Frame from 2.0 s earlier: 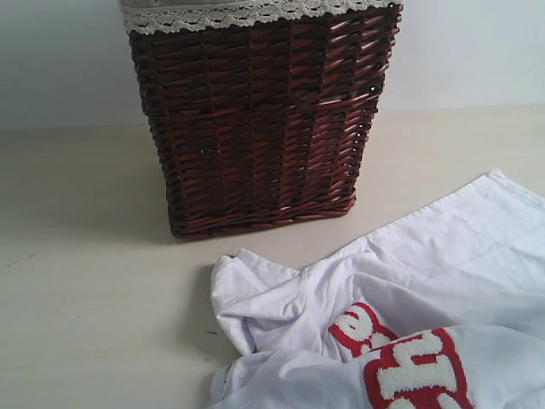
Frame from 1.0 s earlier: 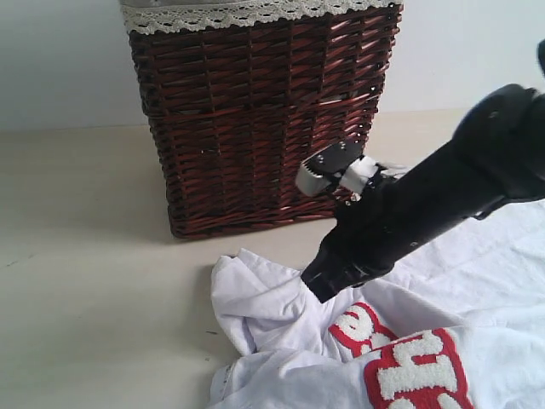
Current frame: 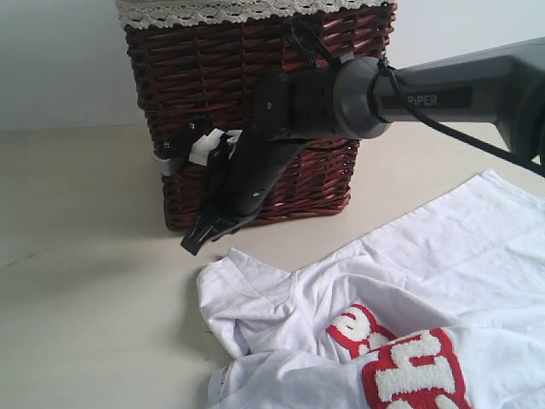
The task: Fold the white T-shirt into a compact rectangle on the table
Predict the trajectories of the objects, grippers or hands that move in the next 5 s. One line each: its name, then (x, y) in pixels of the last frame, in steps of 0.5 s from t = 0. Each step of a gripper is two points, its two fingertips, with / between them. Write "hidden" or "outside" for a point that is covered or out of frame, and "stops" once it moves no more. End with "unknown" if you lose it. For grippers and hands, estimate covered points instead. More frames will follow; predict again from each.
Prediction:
robot's right gripper: (208, 237)/(208, 236) (211, 193)/(212, 192) (184, 261)/(184, 259) (203, 270)/(204, 269) (164, 269)/(165, 268) outside outside outside outside outside outside

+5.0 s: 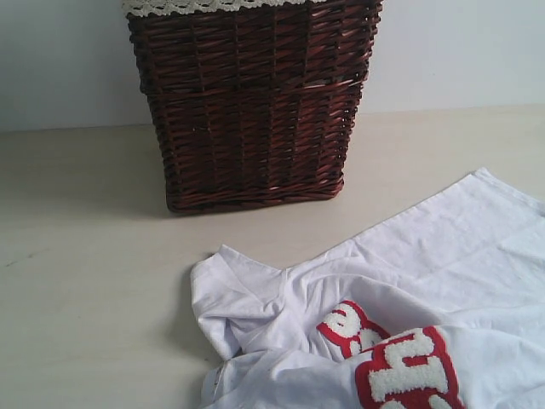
white T-shirt with red lettering: (395, 314) (395, 314) (395, 314) (395, 314) (395, 314) (383, 308) (373, 305) (369, 304) (365, 303) (362, 302) (358, 302)
robot's left gripper: outside outside (88, 268)/(88, 268) (202, 235)/(211, 263) (194, 273)/(202, 304) (196, 257)/(198, 262) (183, 231)/(182, 237) (182, 146)/(183, 152) (199, 133)/(222, 165) (160, 242)/(178, 266) (130, 240)/(131, 240)

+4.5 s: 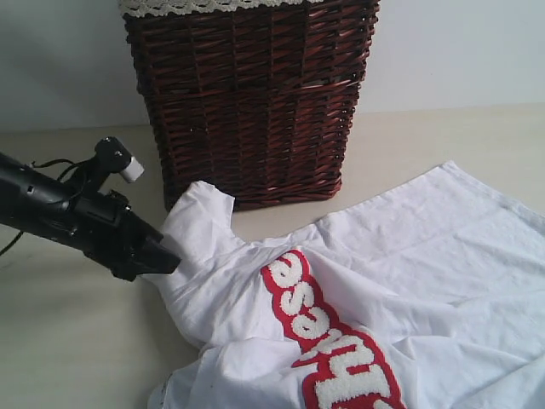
white T-shirt with red lettering: (362, 302) (358, 302) (355, 302) (351, 302) (349, 302) (338, 302) (327, 303) stops
robot's left gripper: (160, 242)/(178, 266) (130, 240)/(131, 240) (118, 224)/(118, 224) (123, 284)/(156, 278) (164, 291)/(166, 291) (113, 265)/(114, 268) (148, 234)/(167, 255) (82, 248)/(110, 257) (149, 298)/(153, 300) (174, 287)/(174, 301) (141, 241)/(162, 280)

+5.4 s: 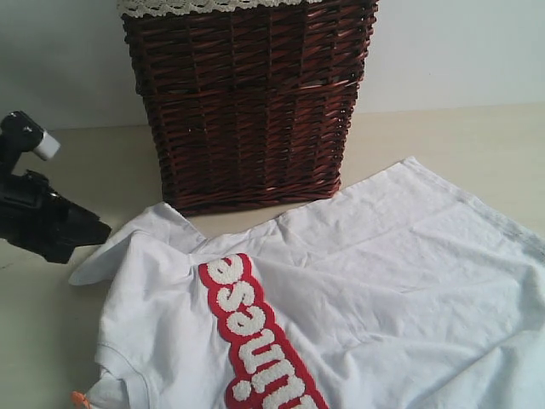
white T-shirt with red lettering: (322, 304) (318, 304) (302, 303) (293, 303) (293, 303) (291, 303) (291, 303) (294, 303) (295, 303) (287, 303) (272, 302)
robot's left gripper: (100, 223)/(112, 236) (143, 238)/(144, 239) (84, 202)/(84, 202) (31, 138)/(52, 141) (58, 319)/(73, 313) (82, 305)/(83, 305) (96, 322)/(96, 324) (149, 302)/(144, 350) (84, 236)/(107, 264) (62, 238)/(87, 252) (59, 186)/(67, 189)

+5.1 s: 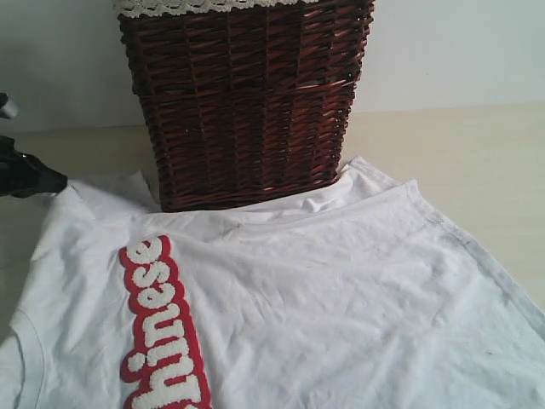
robot's left gripper: (59, 182)/(66, 183) (75, 230)/(80, 231) (47, 169)/(54, 173) (51, 143)/(62, 148) (105, 204)/(105, 204) (81, 143)/(82, 143) (173, 238)/(173, 239) (180, 379)/(180, 379) (167, 397)/(167, 397) (212, 261)/(212, 261) (262, 288)/(262, 289)

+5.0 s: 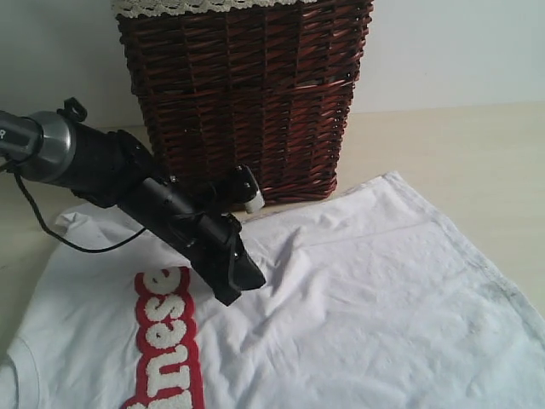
white T-shirt with red lettering: (276, 310) (279, 310) (279, 310) (279, 310) (279, 310) (279, 310) (279, 310) (279, 310) (279, 310) (283, 308) (287, 303)
robot's left gripper: (262, 288)/(262, 289) (226, 195)/(227, 195) (41, 207)/(51, 202) (59, 289)/(76, 277) (62, 282)/(74, 277) (48, 296)/(69, 290) (39, 283)/(61, 278) (36, 291)/(59, 285) (48, 289)/(49, 289) (97, 308)/(97, 309) (100, 264)/(117, 298)

